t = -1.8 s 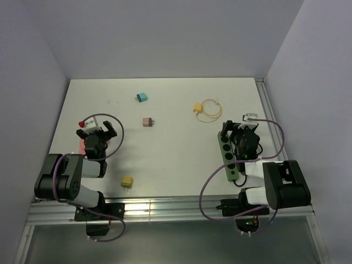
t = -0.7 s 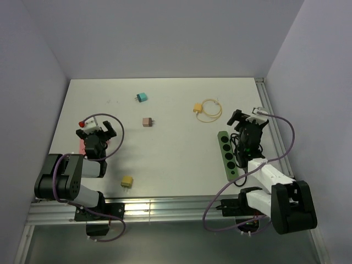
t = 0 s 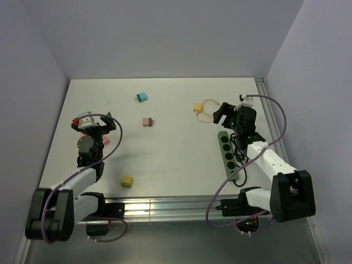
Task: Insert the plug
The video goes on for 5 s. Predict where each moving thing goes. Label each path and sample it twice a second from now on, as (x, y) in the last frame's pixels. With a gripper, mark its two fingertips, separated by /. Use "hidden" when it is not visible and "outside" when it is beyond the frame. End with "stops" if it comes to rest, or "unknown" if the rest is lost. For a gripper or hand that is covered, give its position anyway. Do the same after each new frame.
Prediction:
yellow cube plug adapter: (127, 182) (127, 182) (127, 182) (127, 182) hidden hidden hidden hidden hidden (164, 162) (175, 156)
robot's left gripper: (89, 117)/(108, 113) (96, 115)/(108, 105) (108, 120)/(119, 112) (77, 118)/(88, 103) (69, 127)/(81, 111) (64, 131)/(75, 115) (66, 131)/(78, 116) (68, 132)/(79, 116) (78, 127)/(92, 117) (126, 130)/(135, 130) (152, 142)/(159, 149)
robot's right gripper: (214, 113)/(229, 116) (197, 110)/(212, 112) (152, 141)/(165, 136) (117, 169)/(131, 163) (114, 172)/(133, 169) (120, 176)/(137, 175) (119, 178)/(136, 177) (120, 180)/(132, 179) (131, 178)/(139, 178) (155, 162)/(162, 163) (178, 149)/(183, 153)

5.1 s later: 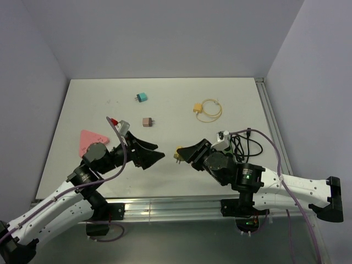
yellow cube plug adapter: (179, 153) (178, 152) (177, 152) (175, 150) (169, 153) (174, 178) (176, 192) (175, 188) (196, 154) hidden hidden
robot's left gripper: (157, 146)/(164, 153) (169, 154)/(180, 162) (170, 152)/(182, 159) (175, 153)/(178, 155) (167, 155)/(170, 158) (174, 181)/(174, 185) (177, 192)/(175, 196) (176, 194)/(175, 199) (162, 165)/(171, 175) (158, 167)/(169, 175) (161, 170)/(170, 178)
robot's right gripper: (179, 150)/(184, 153) (177, 149)/(182, 153) (178, 148)/(182, 153) (174, 149)/(179, 153) (173, 155)/(185, 155) (180, 181)/(185, 170) (180, 196)/(179, 187) (176, 198)/(176, 193) (190, 157)/(194, 155) (224, 128)/(229, 127) (228, 127)/(233, 125)

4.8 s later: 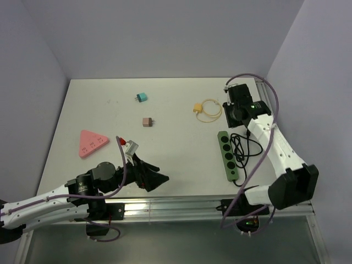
robot's left gripper: (159, 169)/(169, 177) (164, 170)/(173, 178) (165, 172)/(174, 180) stops
robot's right gripper: (231, 124)/(236, 122) (227, 129)/(232, 128) (225, 136)/(230, 134) (226, 138)/(230, 137) (226, 137)/(231, 136) (225, 137)/(230, 136) (226, 136)/(230, 136) (226, 138)/(231, 137) (225, 139)/(230, 138) (225, 137)/(230, 136) (227, 135)/(239, 133)

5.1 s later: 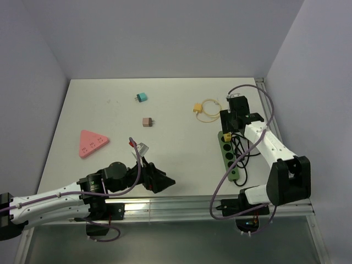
orange-yellow charger with cable: (197, 108) (197, 108) (197, 108) (197, 108) (197, 108) (196, 110) (194, 112) (187, 138) (178, 164) (168, 178) (166, 179)
robot's left gripper: (165, 174)/(175, 181) (163, 170)/(174, 177) (158, 155)/(176, 158) (154, 146)/(172, 146) (154, 149)/(171, 149) (154, 150)/(170, 151) (147, 156)/(158, 156) (149, 170)/(160, 169) (154, 169)/(162, 169) (156, 177)/(165, 177) (156, 178)/(165, 178)
robot's right gripper: (226, 130)/(240, 127) (206, 96)/(224, 96) (191, 102)/(206, 102) (187, 103)/(199, 104) (191, 111)/(203, 111) (194, 111)/(200, 111) (191, 113)/(198, 112) (183, 140)/(190, 138) (176, 176)/(180, 170) (168, 185)/(171, 177) (165, 186)/(168, 178)

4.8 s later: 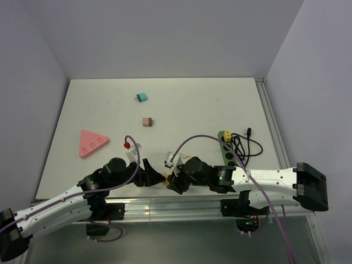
orange-yellow charger with cable: (167, 179) (165, 180) (149, 166) (114, 145) (101, 148) (134, 163) (140, 158) (144, 157) stops
robot's left gripper: (156, 178)/(165, 178) (160, 178)/(164, 178) (156, 173)/(159, 173) (100, 136)/(103, 137) (100, 141)/(105, 141) (130, 160)/(133, 160) (137, 156)/(139, 157) (141, 155)/(142, 154) (142, 156)/(142, 155) (143, 157)/(143, 156) (145, 158)/(144, 157)
robot's right gripper: (167, 186)/(170, 178) (164, 186)/(167, 178) (165, 181)/(171, 171) (173, 168)/(181, 159) (172, 168)/(181, 159) (164, 169)/(174, 160) (156, 167)/(162, 164) (144, 169)/(147, 168) (144, 167)/(147, 166) (145, 164)/(148, 164) (144, 162)/(147, 162)

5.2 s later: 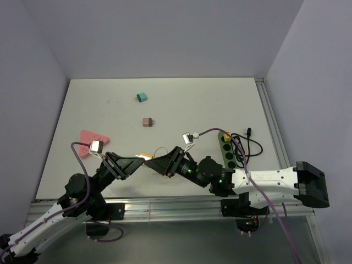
orange-yellow charger with cable: (146, 160) (145, 160) (146, 151) (181, 114) (216, 109) (235, 121) (232, 136) (231, 142) (231, 147) stops
robot's left gripper: (145, 158)/(144, 157) (144, 158)/(143, 158) (141, 159)/(141, 156) (137, 159)/(139, 156) (138, 161)/(141, 159) (139, 162)/(142, 161) stops
robot's right gripper: (145, 161)/(147, 161) (145, 160)/(147, 160) (146, 152)/(149, 151) (181, 81)/(185, 81) (224, 100)/(230, 100) (242, 125)/(247, 125) (232, 140)/(238, 139) (229, 144)/(234, 143) stops

